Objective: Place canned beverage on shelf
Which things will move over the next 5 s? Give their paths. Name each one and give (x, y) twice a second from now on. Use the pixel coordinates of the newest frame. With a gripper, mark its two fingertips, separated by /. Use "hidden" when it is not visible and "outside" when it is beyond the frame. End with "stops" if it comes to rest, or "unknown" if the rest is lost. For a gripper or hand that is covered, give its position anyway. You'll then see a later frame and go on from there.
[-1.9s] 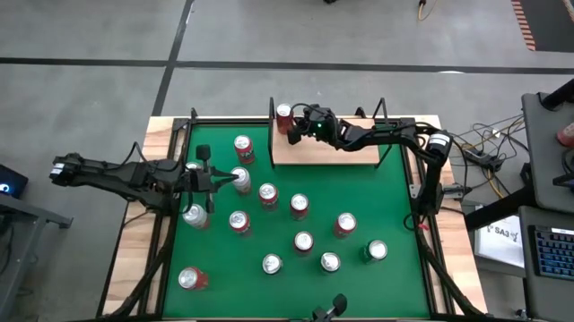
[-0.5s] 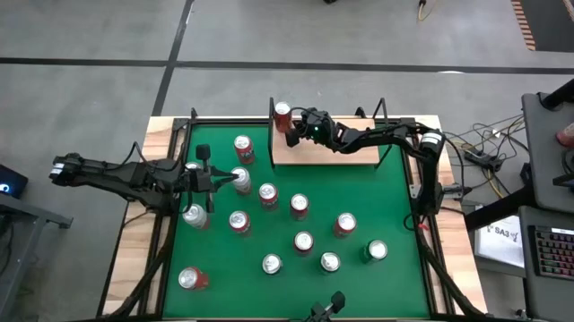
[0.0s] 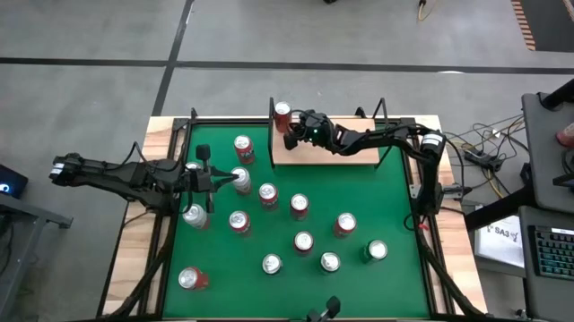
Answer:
robot's left gripper: (239, 176)/(239, 176) (239, 176)/(239, 176) (239, 177)/(239, 177) (241, 191)/(241, 191) (251, 219)/(251, 219) (242, 226)/(242, 226) (243, 227)/(243, 227) (241, 234)/(241, 234) (238, 239)/(238, 239) (238, 228)/(238, 231) (240, 209)/(237, 230)
robot's right gripper: (290, 123)/(290, 123) (289, 118)/(289, 118) (286, 135)/(287, 135) (306, 154)/(306, 154) (307, 193)/(307, 192) (319, 211)/(319, 210) (340, 228)/(340, 227) (345, 237)/(345, 236) (343, 236)/(343, 235) stops

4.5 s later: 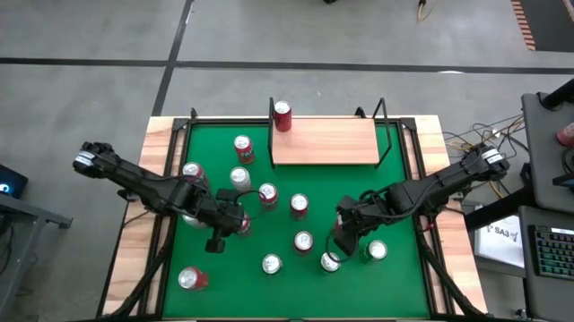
red soda can: (240, 224) (240, 224) (240, 225) (240, 225) (244, 224) (260, 196) (281, 169) (296, 152) (304, 148) stops
robot's left gripper: (238, 228)/(238, 231) (240, 209)/(237, 230) (242, 210)/(239, 233) (242, 217)/(240, 235) (245, 212)/(241, 231) (261, 183)/(255, 203) (284, 155)/(277, 174) (298, 136)/(292, 154) (307, 136)/(301, 151) (309, 139)/(304, 154) (311, 137)/(307, 152)
robot's right gripper: (342, 235)/(342, 235) (342, 234)/(342, 234) (342, 234)/(342, 234) (341, 233)/(341, 232) (341, 232)/(341, 232) (343, 237)/(344, 237) (348, 245)/(348, 245) stops

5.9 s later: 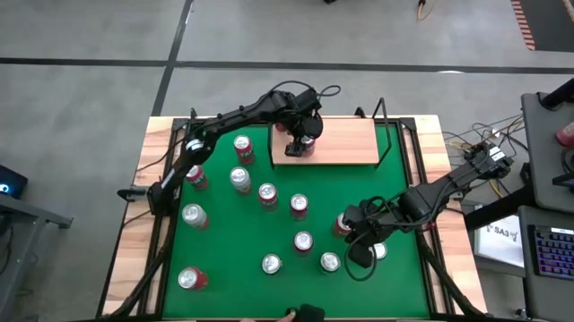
robot's left gripper: (309, 133)/(305, 148) (310, 129)/(305, 149) (301, 112)/(300, 135) (297, 127)/(294, 154) (273, 142)/(272, 169) (248, 149)/(249, 175) (228, 141)/(233, 166) (224, 140)/(229, 165) stops
robot's right gripper: (346, 241)/(346, 241) (346, 241)/(346, 241) (339, 233)/(339, 233) (325, 210)/(325, 210) (312, 206)/(312, 206) (299, 179)/(299, 179) (303, 138)/(303, 138) (312, 129)/(312, 129) (311, 132)/(311, 132) (312, 134)/(312, 134) (312, 136)/(312, 136)

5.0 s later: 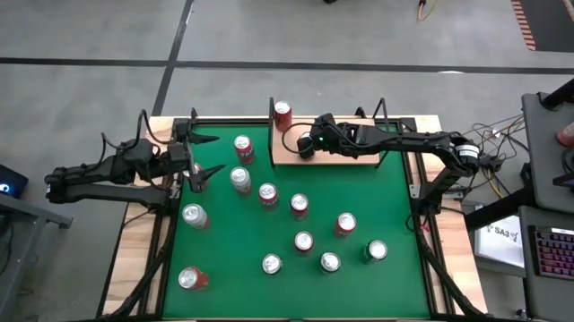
robot's right gripper: (312, 136)/(312, 136) (306, 132)/(306, 131) (293, 140)/(293, 140) (292, 144)/(292, 144) (298, 142)/(299, 142) (301, 141)/(301, 141) (304, 149)/(305, 149) (313, 153)/(313, 153) (312, 146)/(313, 146) (311, 139)/(311, 139) (302, 133)/(302, 133)

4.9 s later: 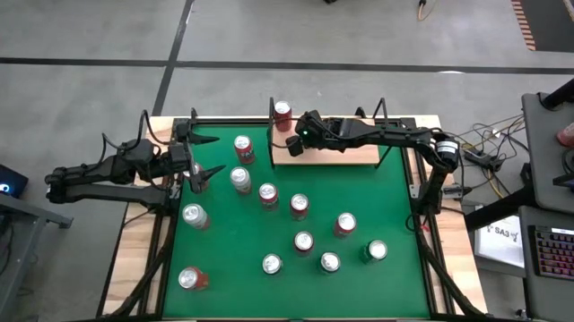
robot's left gripper: (221, 140)/(226, 165) (221, 140)/(226, 165) (221, 140)/(226, 165) (221, 140)/(226, 165) (221, 141)/(227, 166) (225, 142)/(231, 167) (227, 144)/(232, 168) (238, 162)/(238, 184) (242, 185)/(242, 204) (248, 197)/(247, 217) (254, 200)/(251, 221)
robot's right gripper: (303, 135)/(303, 135) (304, 123)/(304, 122) (309, 120)/(309, 120) (309, 117)/(309, 117) (307, 134)/(307, 134) (315, 131)/(315, 131) (314, 132)/(314, 132) (304, 156)/(304, 156) (301, 184)/(301, 183) (303, 206)/(303, 205) (305, 216)/(305, 216)

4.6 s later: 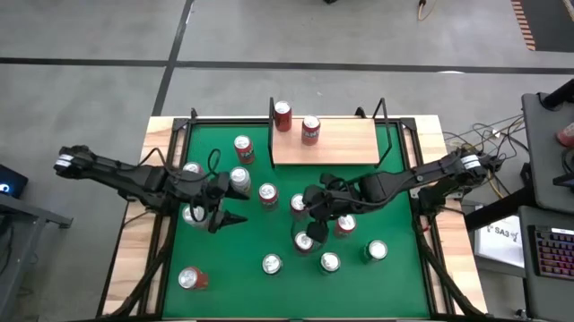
robot's left gripper: (249, 200)/(247, 220) (256, 199)/(254, 220) (262, 191)/(263, 213) (264, 191)/(266, 213) (265, 193)/(266, 215) (267, 193)/(268, 216) (269, 191)/(269, 215) (272, 189)/(272, 213) stops
robot's right gripper: (305, 210)/(305, 210) (306, 219)/(306, 219) (308, 225)/(308, 225) (306, 224)/(306, 224) (306, 222)/(306, 222) (309, 228)/(309, 228) (338, 233)/(339, 231) (350, 236)/(353, 233) (364, 244)/(378, 233) (371, 256)/(389, 244) (372, 255)/(388, 244)

